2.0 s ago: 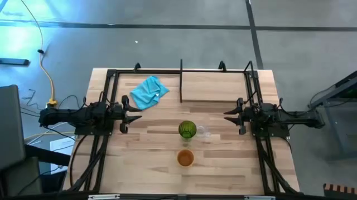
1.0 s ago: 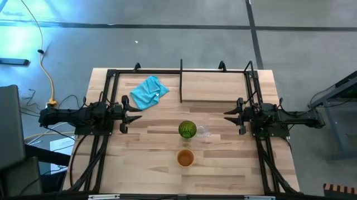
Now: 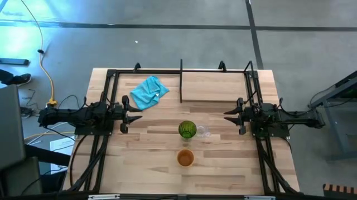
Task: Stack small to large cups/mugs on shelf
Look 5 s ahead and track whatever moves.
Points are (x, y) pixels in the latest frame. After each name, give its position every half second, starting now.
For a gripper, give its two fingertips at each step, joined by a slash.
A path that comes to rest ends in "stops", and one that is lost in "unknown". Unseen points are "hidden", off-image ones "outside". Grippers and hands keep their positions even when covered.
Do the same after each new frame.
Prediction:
robot's left gripper: (143, 111)/(142, 116) (143, 111)/(142, 116) (143, 111)/(142, 116) (142, 112)/(142, 117) (142, 112)/(141, 117) (137, 113)/(135, 118) (139, 117)/(137, 122) (145, 117)/(143, 122) (151, 117)/(149, 123) (152, 117)/(151, 123) (154, 116)/(152, 122)

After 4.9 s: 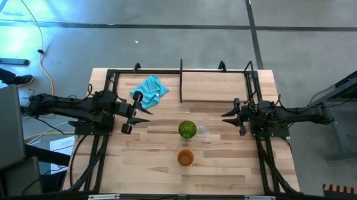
green translucent tumbler: (187, 131) (187, 131) (187, 131) (187, 131) (188, 131) (189, 131) (187, 131) (185, 126) (187, 121) (189, 109) (193, 96)
small clear cup: (202, 132) (202, 132) (202, 132) (202, 132) (202, 132) (202, 132) (202, 132) (203, 132) (213, 132) stops
robot's left gripper: (153, 115)/(151, 121) (163, 119)/(161, 124) (175, 123)/(172, 128) (178, 128)/(176, 133) (182, 131)/(179, 135) (184, 130)/(182, 135) (182, 131)/(179, 135) (180, 132)/(180, 133) (182, 130)/(182, 130) (186, 117)/(186, 117) (191, 102)/(191, 102)

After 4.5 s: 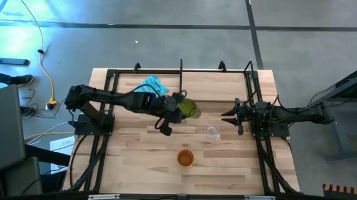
green translucent tumbler: (189, 109) (193, 96) (197, 83) (198, 76) (195, 73) (193, 75) (192, 77) stops
robot's left gripper: (186, 117)/(186, 117) (191, 102)/(191, 102) (197, 90)/(197, 90) (196, 76)/(196, 76) (195, 76)/(195, 76) (192, 78)/(192, 78) (191, 79)/(191, 79) (192, 80)/(192, 80) (192, 80)/(192, 80) (194, 80)/(193, 80) (195, 79)/(195, 80)

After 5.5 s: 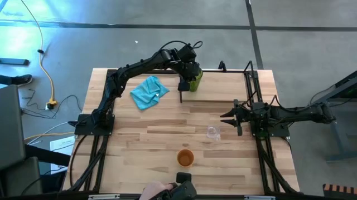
robot's left gripper: (195, 79)/(195, 80) (195, 77)/(195, 80) (195, 76)/(195, 80) (196, 77)/(195, 81) (197, 77)/(196, 81) (184, 81)/(183, 85) (170, 102)/(166, 106) (169, 115)/(164, 119) (175, 96)/(173, 101) (164, 93)/(164, 99) (164, 100)/(163, 105)
robot's right gripper: (220, 121)/(220, 117) (220, 121)/(220, 117) (220, 121)/(220, 118) (220, 121)/(220, 118) (220, 121)/(220, 118) (220, 120)/(220, 116) (223, 116)/(222, 113) (218, 119)/(216, 115) (212, 120)/(210, 116) (210, 118)/(209, 114) (202, 136)/(201, 132)

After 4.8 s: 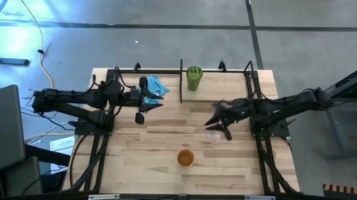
orange cup: (186, 158) (186, 158) (186, 158) (186, 158) (186, 158) (185, 159) (186, 158) (189, 152) (192, 145) (193, 131) (198, 114)
robot's left gripper: (164, 98)/(164, 104) (159, 99)/(159, 104) (149, 99)/(149, 104) (149, 99)/(149, 104) (148, 99)/(148, 104) (148, 99)/(148, 104) (149, 101)/(149, 106) (149, 101)/(149, 106) (149, 102)/(149, 106) stops
robot's right gripper: (206, 130)/(204, 127) (196, 139)/(196, 135) (188, 145)/(189, 141) (188, 150)/(189, 146) (189, 150)/(190, 147) (189, 154)/(190, 151) (189, 154)/(190, 151) (190, 151)/(190, 151) (193, 142)/(193, 142) (195, 123)/(195, 123) (201, 107)/(201, 107)

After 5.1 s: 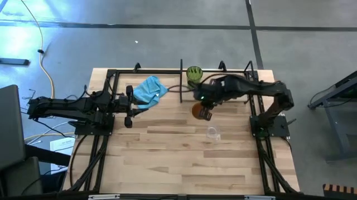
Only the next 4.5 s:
orange cup: (200, 111) (211, 103) (218, 92) (216, 80) (215, 79) (214, 80) stops
robot's right gripper: (203, 103)/(203, 103) (216, 95)/(216, 95) (225, 84)/(225, 84) (221, 73)/(221, 73) (219, 72)/(219, 72) (220, 74)/(220, 74) stops

